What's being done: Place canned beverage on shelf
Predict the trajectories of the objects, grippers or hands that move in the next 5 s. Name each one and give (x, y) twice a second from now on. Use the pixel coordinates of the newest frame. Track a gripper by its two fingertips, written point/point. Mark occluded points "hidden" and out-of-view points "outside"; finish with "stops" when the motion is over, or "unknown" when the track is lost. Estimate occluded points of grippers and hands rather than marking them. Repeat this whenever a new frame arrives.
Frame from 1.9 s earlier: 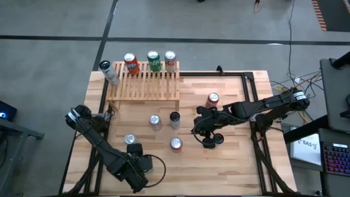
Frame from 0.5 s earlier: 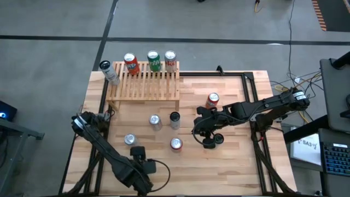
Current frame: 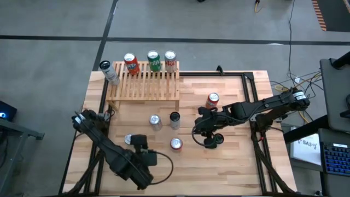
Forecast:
green soda can: hidden (160, 142) (163, 109) (157, 91) (153, 81) stops
robot's left gripper: (147, 147)/(147, 160) (159, 132)/(157, 146) (159, 99)/(159, 113) (150, 71)/(155, 82) (147, 72)/(151, 82) (148, 74)/(150, 85) (149, 73)/(152, 85) (151, 72)/(154, 84) (149, 70)/(153, 83) (147, 68)/(151, 82) (142, 65)/(147, 78)
robot's right gripper: (194, 134)/(194, 133) (195, 134)/(195, 133) (196, 134)/(196, 133) (196, 134)/(196, 133) (195, 132)/(195, 131) (195, 129)/(195, 128) (195, 129)/(195, 128) (195, 129)/(195, 128) (193, 128)/(193, 128) (191, 127)/(191, 127) (187, 126)/(187, 125)

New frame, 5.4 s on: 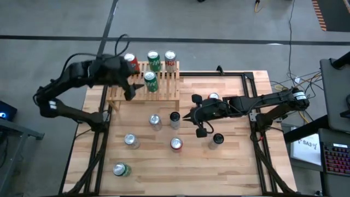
robot's left gripper: (140, 74)/(144, 85) (144, 88)/(146, 94) (147, 92)/(147, 93) (147, 90)/(147, 90) (146, 87)/(146, 87) (147, 85)/(147, 85) (150, 85)/(150, 85) (149, 85)/(149, 85) (145, 85)/(145, 85) (137, 83)/(137, 83) (133, 82)/(133, 82)
robot's right gripper: (182, 119)/(182, 119) (177, 107)/(177, 106) (169, 91)/(169, 91) (170, 81)/(170, 80) (170, 81)/(170, 80) (170, 81)/(170, 81) (171, 82)/(171, 81) (170, 84)/(170, 83) (164, 84)/(165, 83) (157, 85)/(157, 85) (155, 87)/(155, 86)

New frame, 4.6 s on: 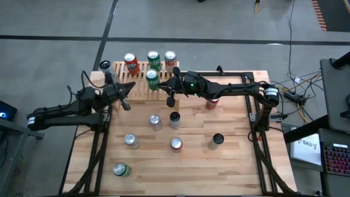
robot's left gripper: (135, 83)/(135, 83) (133, 82)/(133, 82) (145, 89)/(145, 89) (151, 88)/(151, 88) (152, 84)/(152, 84) (153, 83)/(153, 83) (149, 80)/(149, 80) (145, 78)/(145, 78) stops

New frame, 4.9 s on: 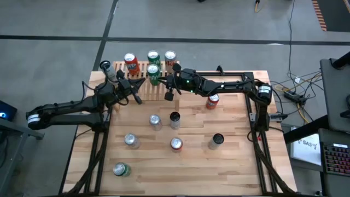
robot's left gripper: (145, 79)/(145, 79) (149, 83)/(149, 83) (155, 83)/(155, 83) (155, 81)/(155, 81) (155, 81)/(155, 81) (153, 79)/(153, 79) (153, 79)/(153, 79) (153, 84)/(153, 84) (154, 96)/(154, 96) (155, 107)/(155, 107) (155, 115)/(155, 115)
robot's right gripper: (158, 79)/(158, 79) (159, 80)/(160, 79) (161, 81)/(161, 81) (162, 82)/(162, 81) (162, 82)/(162, 82) (162, 83)/(162, 82) (162, 83)/(163, 82) (162, 87)/(162, 87) (164, 98)/(164, 97) (165, 111)/(165, 110) (169, 133)/(169, 132)

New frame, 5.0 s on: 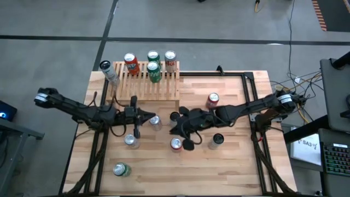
red soda can: (176, 145) (176, 145) (176, 145) (176, 145) (176, 145) (176, 145) (175, 143) (173, 140) (167, 132) (165, 130) (164, 130)
robot's left gripper: (155, 115)/(155, 115) (151, 133)/(151, 133) (151, 133)/(151, 133) (151, 132)/(151, 132) (151, 132)/(151, 132) (151, 132)/(151, 132) (151, 132)/(151, 132) (152, 131)/(152, 132) (156, 129)/(156, 140) (160, 125)/(162, 138) (165, 124)/(168, 139)
robot's right gripper: (169, 133)/(169, 132) (183, 142)/(183, 142) (184, 142)/(183, 142) (179, 146)/(178, 142) (179, 150)/(176, 136) (178, 152)/(176, 138) (177, 149)/(175, 137) (174, 146)/(173, 136) (168, 137)/(167, 126) (165, 134)/(164, 122) (165, 133)/(164, 121)

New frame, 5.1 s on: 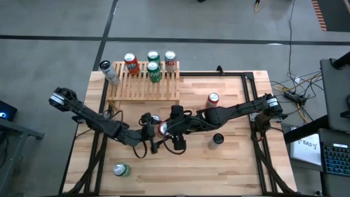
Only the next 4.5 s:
red soda can: (164, 130) (163, 129) (159, 125) (151, 116) (141, 102) (136, 92) (135, 88) stops
robot's left gripper: (166, 124)/(169, 139) (166, 124)/(169, 135) (164, 119)/(167, 131) (155, 109)/(159, 120) (140, 90)/(147, 99) (135, 85)/(143, 93) (137, 82)/(145, 89) stops
robot's right gripper: (164, 133)/(163, 121) (163, 133)/(163, 119) (165, 128)/(166, 114) (169, 119)/(170, 104) (173, 110)/(175, 95) (174, 99)/(176, 85) (169, 99)/(171, 86) (167, 102)/(169, 89) stops

